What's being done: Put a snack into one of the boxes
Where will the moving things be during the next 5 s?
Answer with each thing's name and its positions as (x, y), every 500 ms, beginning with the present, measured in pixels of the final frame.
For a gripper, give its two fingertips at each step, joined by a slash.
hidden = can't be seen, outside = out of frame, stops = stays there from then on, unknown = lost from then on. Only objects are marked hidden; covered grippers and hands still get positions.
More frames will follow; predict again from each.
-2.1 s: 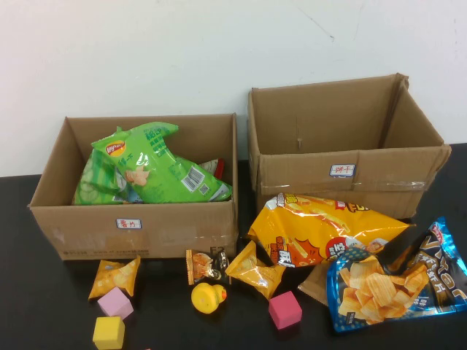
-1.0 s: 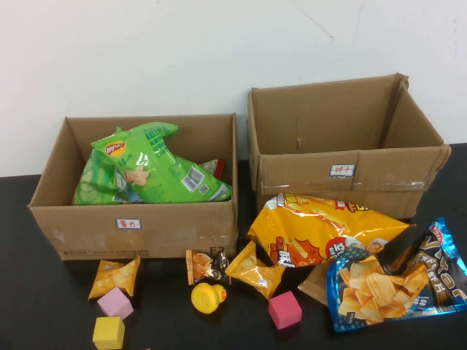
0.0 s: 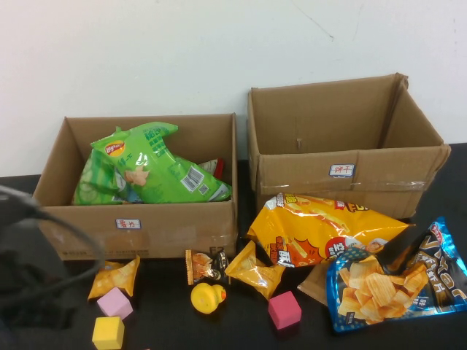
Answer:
small yellow snack packet: (115, 278) (115, 278) (115, 278) (121, 274) (127, 269) (201, 206) (291, 128) hidden hidden hidden hidden
robot's left gripper: (60, 276)/(69, 279) (86, 262)/(134, 265) (98, 282)/(142, 283) (102, 280)/(141, 279) (123, 278)/(132, 278) (193, 252)/(203, 256) (305, 99)/(316, 102) (312, 123)/(349, 135) (290, 264)/(291, 265) (180, 278)/(184, 279) (172, 262)/(214, 262)

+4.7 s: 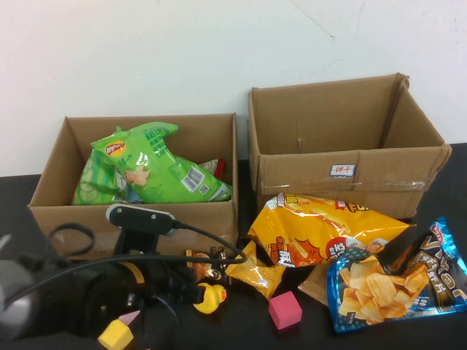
small black and orange snack packet: (208, 267) (209, 267) (211, 267) (210, 268) (211, 252) (250, 161) (308, 92) hidden hidden hidden hidden
yellow rubber duck: (208, 297) (208, 297) (208, 297) (208, 300) (206, 308) (203, 301) stops
robot's left gripper: (165, 273)/(198, 278) (182, 254)/(221, 252) (192, 267)/(227, 263) (203, 267)/(216, 265) (201, 251)/(201, 251) (242, 130)/(243, 130) (294, 100)/(317, 99) (273, 86)/(278, 87) (196, 154)/(196, 155) (78, 216)/(78, 216) outside

